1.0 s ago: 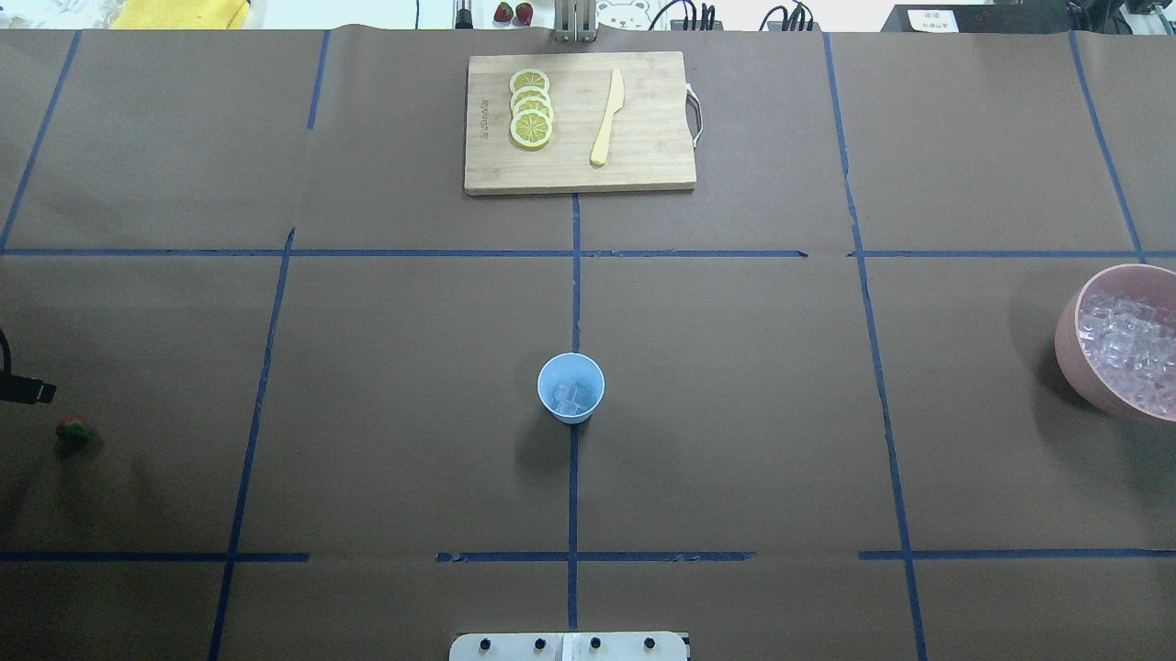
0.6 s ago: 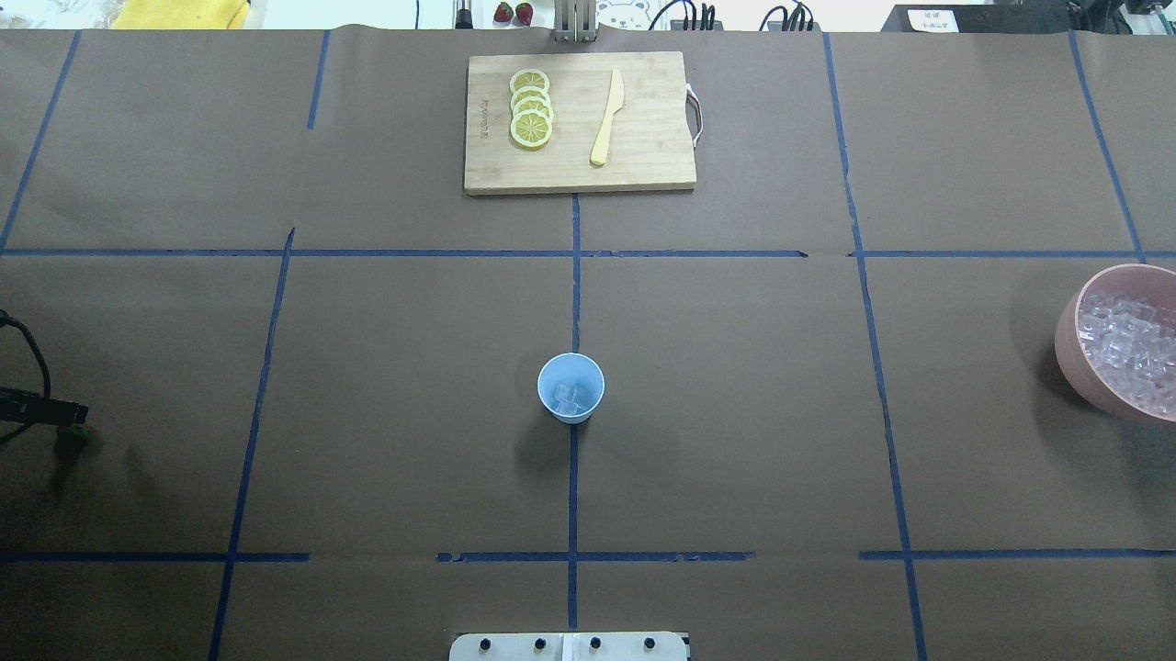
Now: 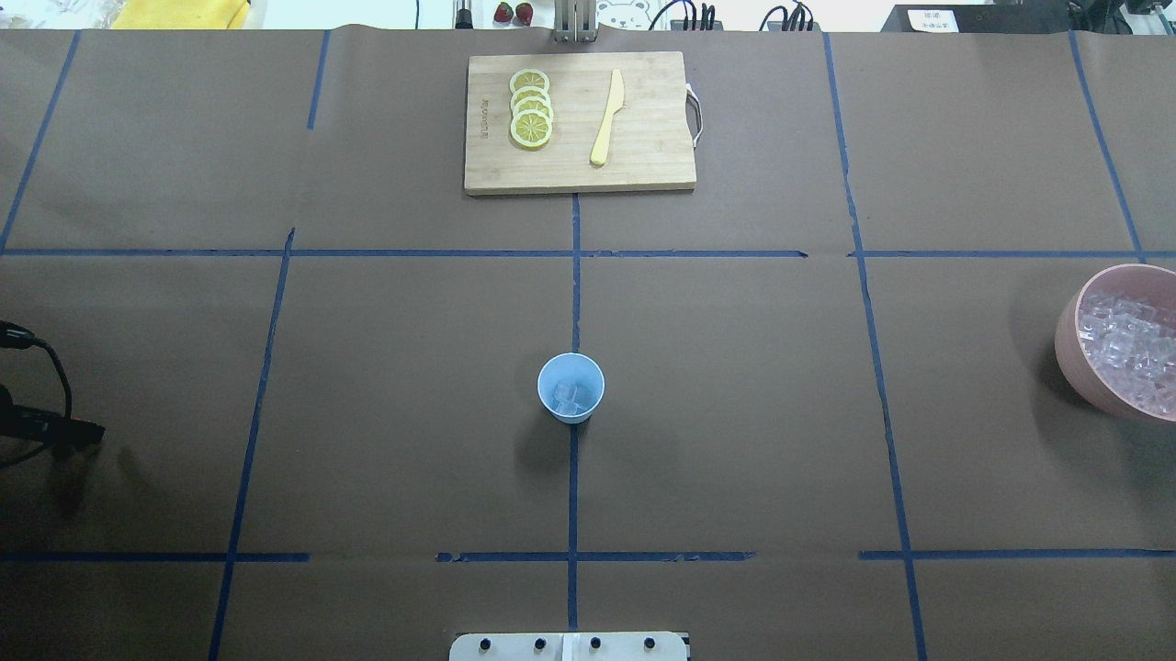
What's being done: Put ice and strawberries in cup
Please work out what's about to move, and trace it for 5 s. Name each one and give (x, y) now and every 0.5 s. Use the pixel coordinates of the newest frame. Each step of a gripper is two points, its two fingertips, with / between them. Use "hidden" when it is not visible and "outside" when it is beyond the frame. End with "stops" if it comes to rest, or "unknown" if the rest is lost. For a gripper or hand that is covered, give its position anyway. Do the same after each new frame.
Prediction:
robot's left gripper: (15, 420)/(79, 433) (35, 425)/(76, 433) (52, 417)/(76, 423) (53, 394)/(79, 399) (97, 359)/(127, 364) (223, 305)/(255, 309) (398, 317)/(430, 317) (521, 343)/(552, 340) (555, 380)/(584, 377) stops

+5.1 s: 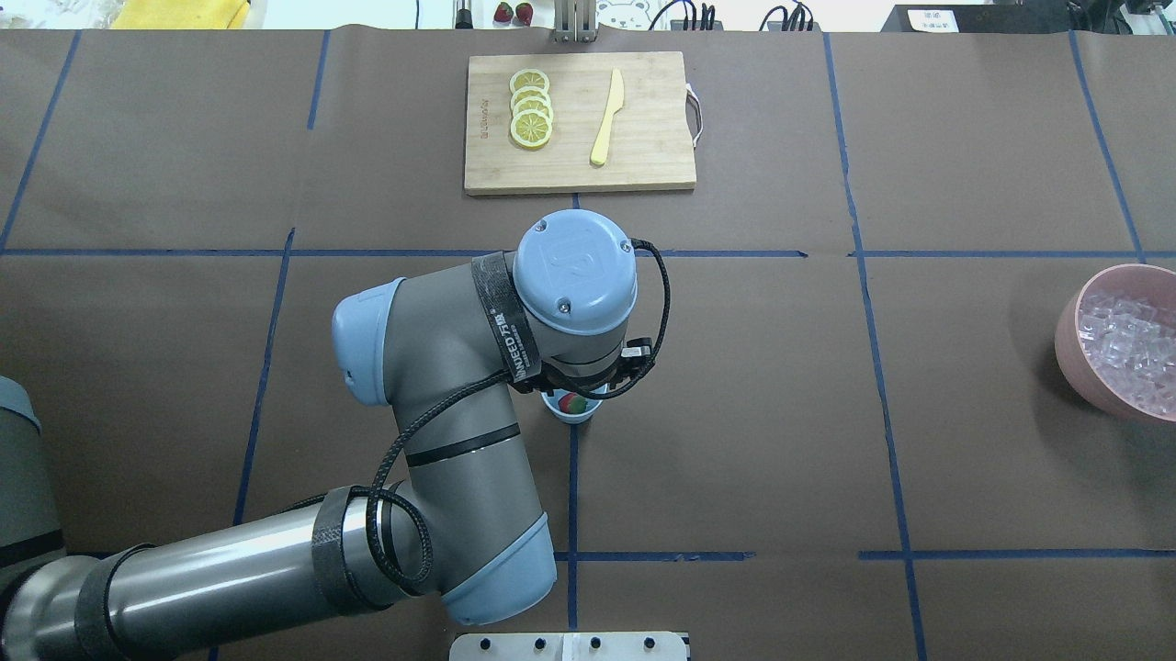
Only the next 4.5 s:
robot's left gripper: (548, 379)/(599, 373) (523, 375)/(600, 368) (377, 321)/(455, 333) (130, 242)/(207, 270) outside outside outside outside outside outside

